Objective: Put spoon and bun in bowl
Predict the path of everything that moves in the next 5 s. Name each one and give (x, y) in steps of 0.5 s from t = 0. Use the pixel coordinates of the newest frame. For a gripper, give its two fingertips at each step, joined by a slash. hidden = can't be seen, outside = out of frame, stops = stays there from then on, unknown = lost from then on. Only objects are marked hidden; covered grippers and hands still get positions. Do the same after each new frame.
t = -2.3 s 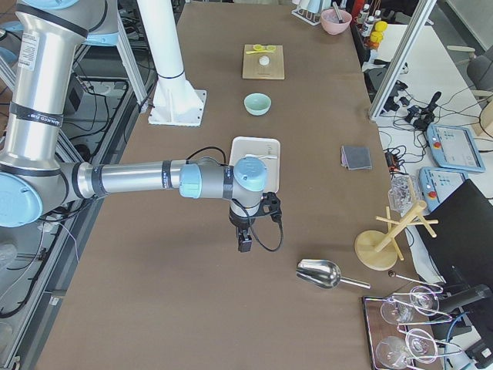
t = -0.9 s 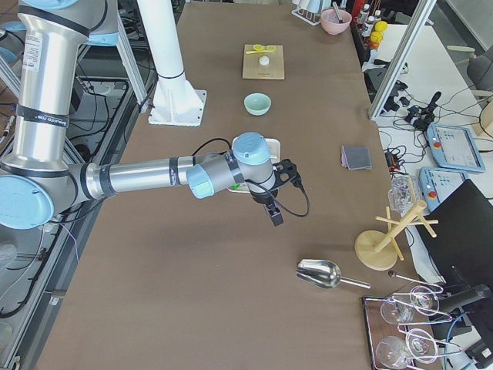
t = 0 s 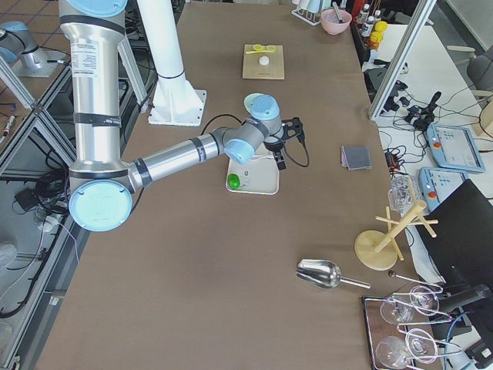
white spoon: (260, 156) (260, 156) (260, 156) (260, 156) (260, 147) (261, 128) (261, 109) (262, 104) (263, 105) (264, 105) hidden
robot's left gripper: outside outside outside outside outside/(271, 0) outside/(271, 0) outside/(271, 1) (278, 0)/(271, 3) (275, 21)/(269, 23) (273, 45)/(265, 50) (269, 54)/(262, 59)
robot's right gripper: (277, 148)/(283, 168) (266, 146)/(269, 161) (261, 151)/(263, 164) (264, 153)/(266, 162) (268, 151)/(269, 154) (271, 118)/(270, 120) (267, 100)/(266, 102) (271, 92)/(267, 103) (278, 95)/(277, 108) (283, 111)/(288, 127) (285, 121)/(290, 137)

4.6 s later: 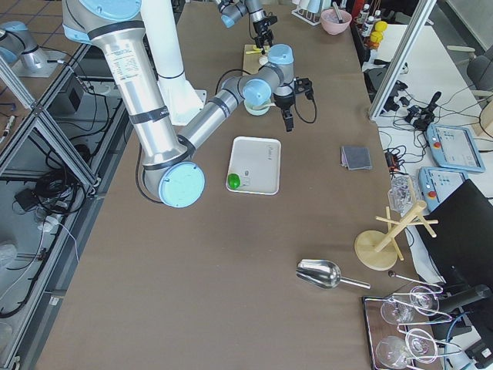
white bun: (264, 60) (264, 60) (263, 65) (258, 76) hidden hidden hidden (253, 106) stops
robot's left gripper: (271, 48)/(264, 53) (269, 55)/(264, 59) (271, 62)/(269, 63) (264, 81)/(263, 82) (257, 88)/(257, 88) (261, 88)/(255, 89) (278, 69)/(273, 71) (286, 35)/(280, 39) (290, 2)/(283, 7) outside outside
robot's right gripper: (284, 115)/(289, 130) (285, 122)/(290, 138) (285, 123)/(291, 139) (285, 123)/(291, 139) (286, 123)/(291, 139) (286, 124)/(291, 140) (290, 133)/(296, 150) (288, 180)/(297, 200) (266, 230)/(278, 253) (257, 243)/(269, 269) (258, 232)/(267, 259)

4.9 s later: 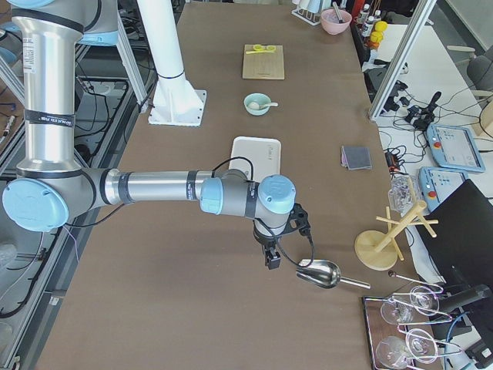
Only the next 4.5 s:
robot's right gripper: (259, 237)/(268, 264) (252, 228)/(258, 255) (251, 228)/(256, 255) (250, 228)/(256, 255) (251, 227)/(257, 254) (251, 226)/(257, 253) (251, 223)/(258, 250) stops

